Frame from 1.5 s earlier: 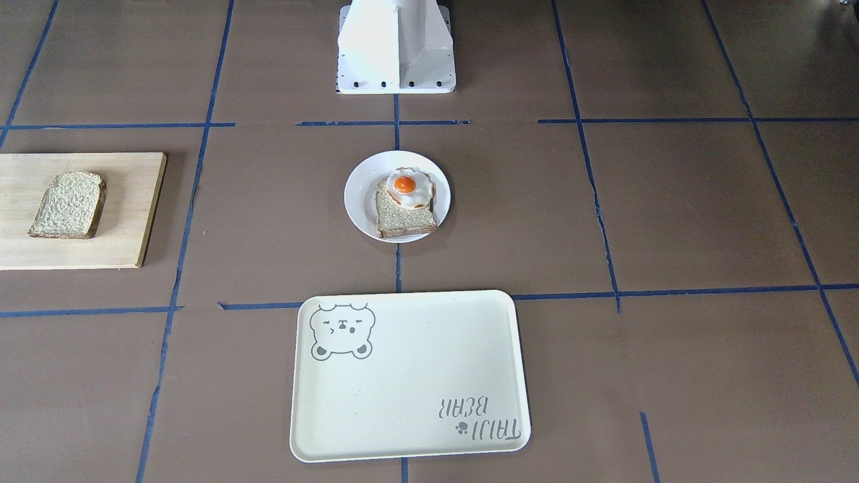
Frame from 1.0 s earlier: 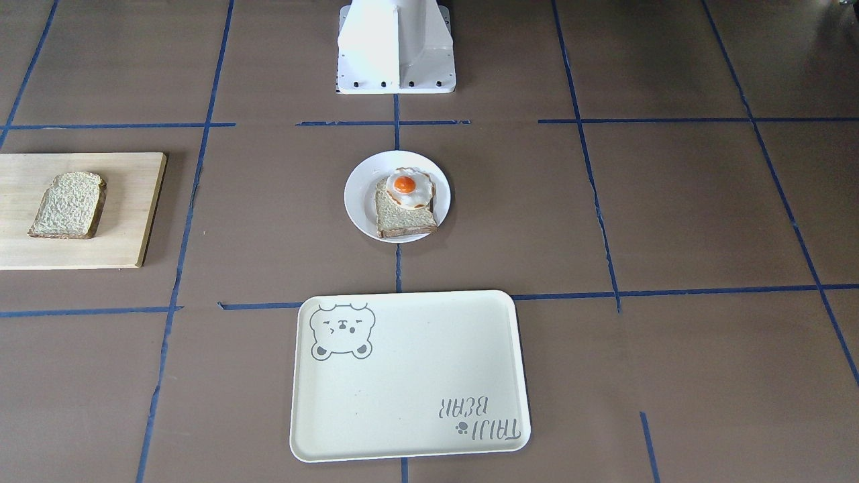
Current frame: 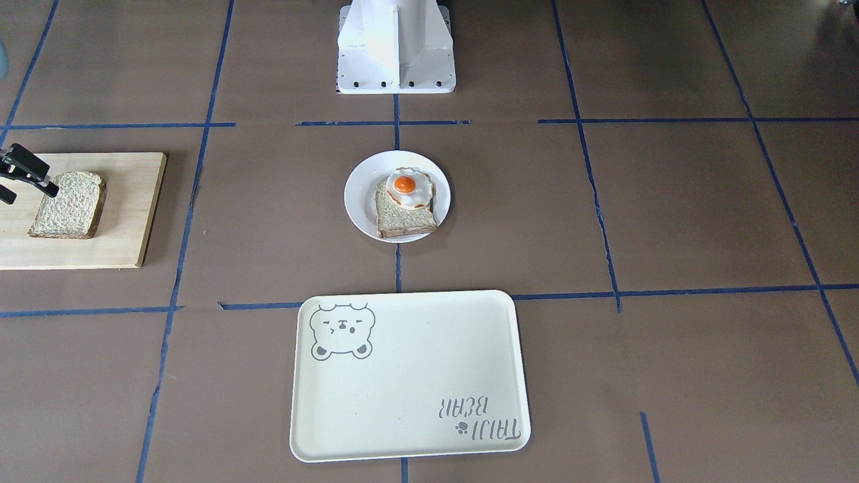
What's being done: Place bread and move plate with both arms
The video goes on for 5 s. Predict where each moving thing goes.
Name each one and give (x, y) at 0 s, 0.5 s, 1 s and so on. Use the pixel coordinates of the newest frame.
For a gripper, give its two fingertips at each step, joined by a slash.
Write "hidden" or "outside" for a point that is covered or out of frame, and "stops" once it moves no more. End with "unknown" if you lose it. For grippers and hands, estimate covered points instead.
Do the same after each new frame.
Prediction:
plain bread slice: (68, 205) (68, 205) (68, 205) (68, 205) (67, 203) (69, 200) (79, 197) (107, 200) (170, 208) (257, 203) (344, 197)
robot's right gripper: (55, 194)/(15, 200) (70, 195)/(35, 200) (71, 191)/(38, 194) (73, 191)/(46, 194) (60, 189)/(56, 189) (58, 185)/(56, 185) (67, 176)/(65, 176) (70, 170)/(70, 171) (153, 187)/(152, 187) (300, 182)/(299, 183) (380, 166)/(380, 167)

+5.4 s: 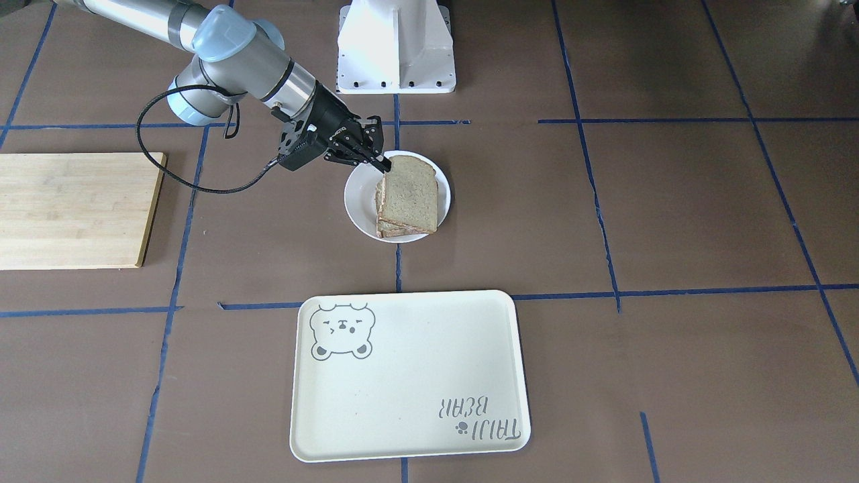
robot's left gripper: outside outside outside outside outside outside outside (851, 184)/(800, 168) (687, 181)/(648, 163) (574, 190)/(539, 176) (482, 180)/(454, 163)
robot's right gripper: (389, 168)/(388, 169) (387, 175)/(386, 175) (383, 177)/(382, 177) (384, 178)/(376, 181) (365, 189)/(327, 201) (264, 222)/(215, 233) (51, 208)/outside outside outside stops

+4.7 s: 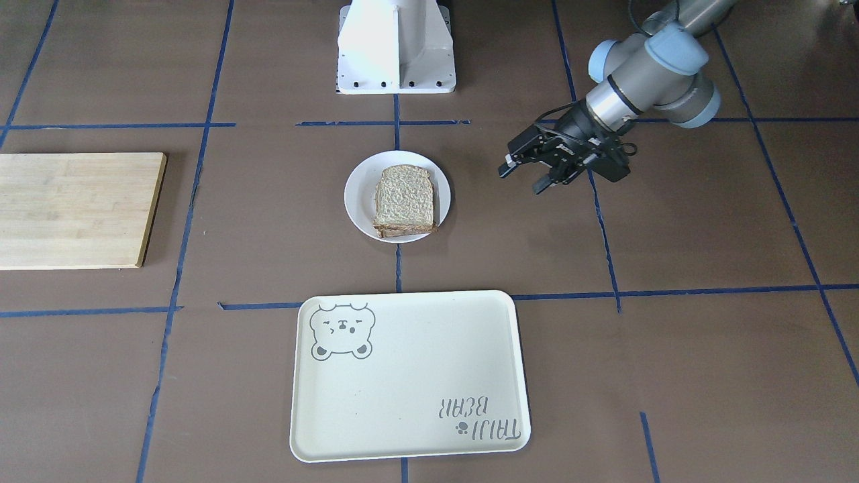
plain bread slice: (404, 197) (403, 197) (402, 197) (401, 197) (401, 197) (398, 198) (393, 198) (386, 196) (387, 217) (396, 259) (405, 300)
round white plate: (397, 196) (396, 196) (396, 197) (395, 197) (395, 197) (392, 198) (388, 198) (383, 195) (384, 215) (388, 254) (392, 294)
brown-crusted bread slice: (405, 208) (404, 208) (404, 208) (403, 208) (403, 208) (400, 209) (396, 209) (390, 205) (392, 226) (400, 267) (408, 307)
robot's left gripper: (534, 190)/(502, 175) (466, 177)/(439, 159) (451, 182)/(428, 167) (447, 186)/(433, 178) (445, 188)/(434, 183) (441, 191)/(432, 187) (434, 189)/(429, 188) (428, 183)/(426, 182) (423, 171)/(422, 171) (425, 182)/(424, 181) (437, 249)/(437, 249)

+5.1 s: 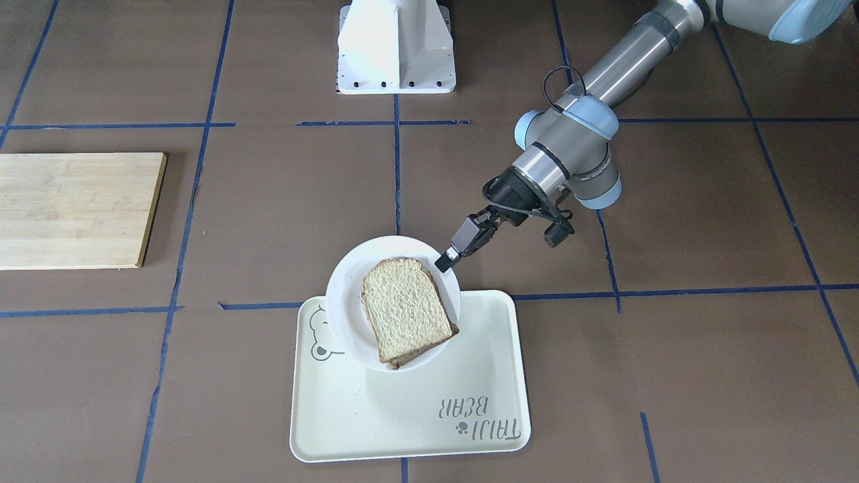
plain bread slice: (407, 309) (409, 344) (411, 379) (412, 394) stops
round white plate: (393, 302) (400, 335) (406, 368) (410, 384) stops
brown-crusted bread slice: (409, 315) (413, 346) (417, 376) (419, 390) stops
robot's left gripper: (441, 267)/(440, 267) (450, 331)/(449, 331) (445, 340)/(442, 341) (452, 319)/(440, 323) (470, 298)/(452, 303) (529, 284)/(497, 287) (619, 260)/(570, 256) (736, 230)/(676, 217) (856, 205)/(792, 192) outside outside

